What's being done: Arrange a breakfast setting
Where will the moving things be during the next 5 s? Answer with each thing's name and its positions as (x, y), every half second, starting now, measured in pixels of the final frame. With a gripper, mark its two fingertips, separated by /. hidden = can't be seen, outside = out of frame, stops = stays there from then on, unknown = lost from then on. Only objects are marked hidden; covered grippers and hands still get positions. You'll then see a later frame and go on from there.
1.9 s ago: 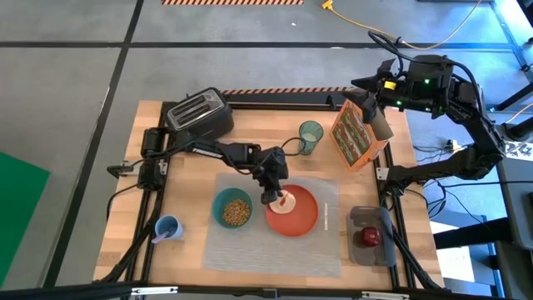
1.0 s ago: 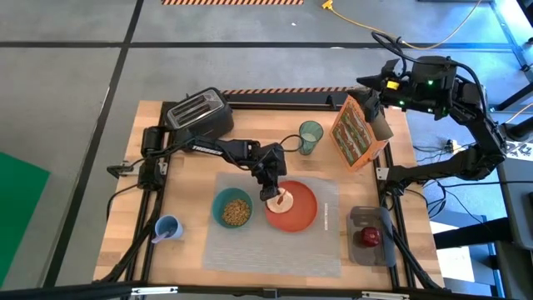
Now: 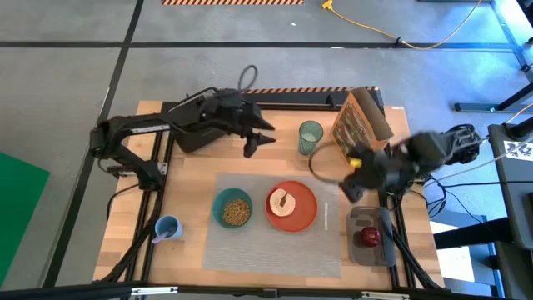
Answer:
red apple: (370, 237) (370, 237) (370, 237) (370, 237) (370, 237) (370, 237) (370, 237) (370, 237) (364, 235) (346, 225) (315, 205)
robot's left gripper: (274, 130)/(275, 140) (272, 123)/(273, 134) (269, 131)/(269, 142) (268, 129)/(269, 140) (268, 128)/(269, 140) (267, 130)/(267, 141) (266, 129)/(267, 141) (265, 130)/(266, 142) (265, 130)/(266, 142) (265, 130)/(266, 142) (259, 135)/(260, 146)
robot's right gripper: (339, 186)/(348, 177) (360, 240)/(373, 234) (364, 237)/(376, 231) (368, 236)/(375, 232) (369, 233)/(373, 230) (370, 234)/(374, 232) (370, 235)/(374, 232) (372, 235)/(375, 233) (375, 236)/(375, 236) (346, 220)/(346, 220) (314, 199)/(314, 199)

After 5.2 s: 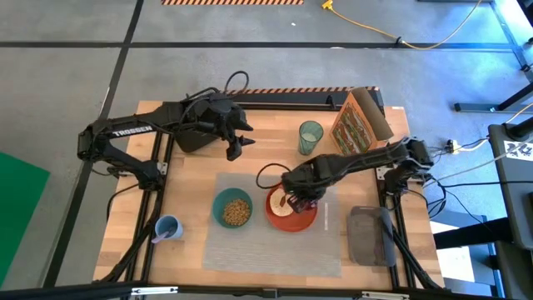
robot's left gripper: (253, 131)/(254, 142) (245, 130)/(247, 141) (235, 133)/(237, 144) (181, 166)/(185, 175) (163, 205)/(170, 213) (182, 210)/(190, 215) (206, 187)/(213, 194) (221, 164)/(227, 172) (225, 172)/(228, 175) (219, 184)/(220, 185) (210, 186)/(210, 187)
robot's right gripper: (310, 199)/(310, 199) (303, 204)/(304, 203) (297, 196)/(303, 191) (301, 149)/(308, 142) (314, 139)/(321, 131) (314, 127)/(321, 119) (299, 130)/(304, 122) (305, 124)/(311, 116) (319, 124)/(326, 117) stops

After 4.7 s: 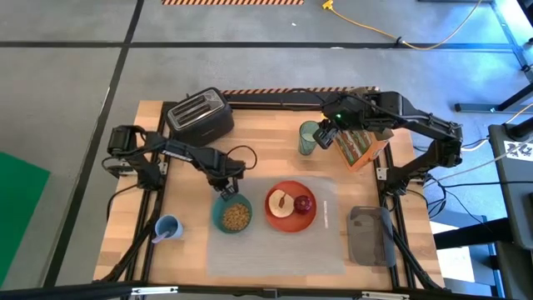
red plate: (290, 206) (285, 203) (281, 201) stops
round bread slice: (281, 203) (277, 201) (272, 198) stops
red apple: (302, 204) (298, 202) (293, 199) stops
teal bowl of cereal: (232, 212) (227, 206) (223, 200) (220, 203) stops
grey placemat: (275, 227) (270, 224) (265, 221) stops
green translucent glass: (310, 137) (310, 137) (310, 137) (310, 137) (310, 137) (308, 137) (306, 137) (294, 138) (270, 133) (261, 131) (261, 132)
robot's left gripper: (217, 187)/(217, 188) (209, 184)/(210, 184) (213, 175)/(214, 176) (215, 174)/(218, 177) (223, 159)/(228, 165) (222, 147)/(226, 153) (222, 146)/(227, 152) (222, 146)/(227, 152) (243, 129)/(248, 134) (251, 123)/(256, 129) (249, 124)/(253, 129)
robot's right gripper: (319, 124)/(326, 116) (319, 124)/(326, 116) (318, 124)/(325, 116) (314, 125)/(320, 117) (305, 123)/(311, 112) (311, 124)/(315, 115) (310, 123)/(311, 123) (301, 128)/(301, 127) (278, 123)/(278, 123) (269, 121)/(269, 121) (269, 122)/(269, 122)

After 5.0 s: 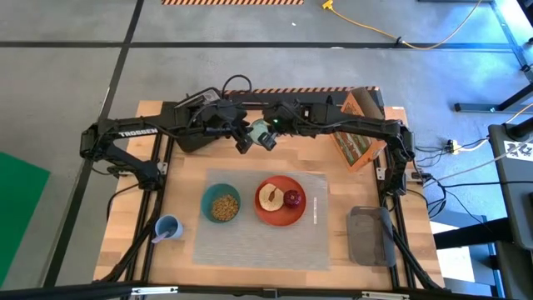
green translucent glass: (261, 132) (262, 131) (263, 130) (263, 130) (263, 130) (263, 129) hidden (275, 147) (280, 147) stops
robot's left gripper: (249, 124)/(253, 129) (251, 123)/(254, 127) (251, 122)/(254, 126) (256, 119)/(260, 123) (256, 115)/(260, 120) (252, 111)/(258, 118) (254, 115)/(258, 120) (255, 118)/(255, 118) (255, 119)/(255, 119) (264, 127)/(264, 127) (275, 116)/(281, 122)
robot's right gripper: (269, 122)/(269, 122) (266, 124)/(266, 124) (272, 116)/(272, 116) (268, 115)/(268, 115) (268, 113)/(268, 113) (268, 111)/(268, 111) (262, 113)/(262, 112) (261, 112)/(261, 112) (265, 111)/(265, 111) (293, 115)/(293, 115) (324, 112)/(328, 108)

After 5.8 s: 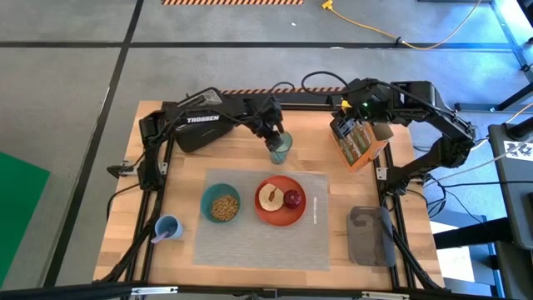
green translucent glass: (280, 148) (277, 148) (239, 152) (242, 169) (236, 173) stops
robot's left gripper: (274, 135)/(278, 141) (274, 138)/(274, 138) (238, 140)/(238, 141) (242, 157)/(242, 157) (234, 164)/(234, 166) (231, 157)/(232, 160) (218, 143)/(222, 150) (186, 205)/(189, 210) (161, 226)/(168, 233) (151, 233)/(162, 241) (153, 237)/(162, 244)
robot's right gripper: (333, 114)/(344, 104) (333, 115)/(344, 106) (332, 119)/(343, 109) (331, 118)/(343, 109) (329, 125)/(340, 115) (326, 130)/(337, 120) (318, 130)/(328, 120) (278, 157)/(284, 146) (271, 157)/(273, 146) (273, 169)/(277, 156) (271, 169)/(275, 156)

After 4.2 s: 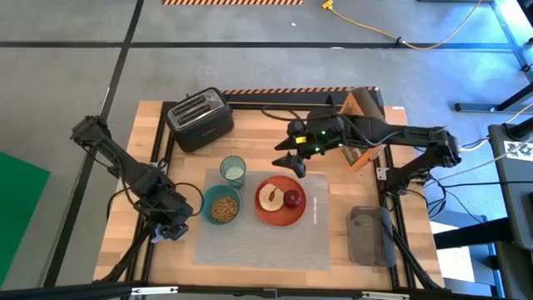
utensil with lilac handle: (165, 235) (165, 235) (165, 235) hidden hidden (176, 222) (203, 192) (231, 161) (252, 153) (263, 159) (264, 155)
robot's left gripper: (156, 230)/(166, 238) (153, 235)/(163, 243) (153, 239)/(160, 244) (153, 242)/(156, 245) (152, 244)/(155, 247) (152, 232)/(155, 235) (187, 205)/(189, 207) (219, 178)/(219, 181) (244, 178)/(241, 181) (251, 178)/(249, 182) (255, 168)/(253, 171)
robot's right gripper: (272, 162)/(275, 149) (273, 170)/(277, 157) (271, 169)/(275, 156) (271, 168)/(275, 155) (270, 167)/(275, 154) (269, 164)/(270, 149) (288, 145)/(287, 128) (270, 163)/(266, 146) (267, 149)/(260, 134) (269, 150)/(264, 143) (265, 141)/(265, 141)

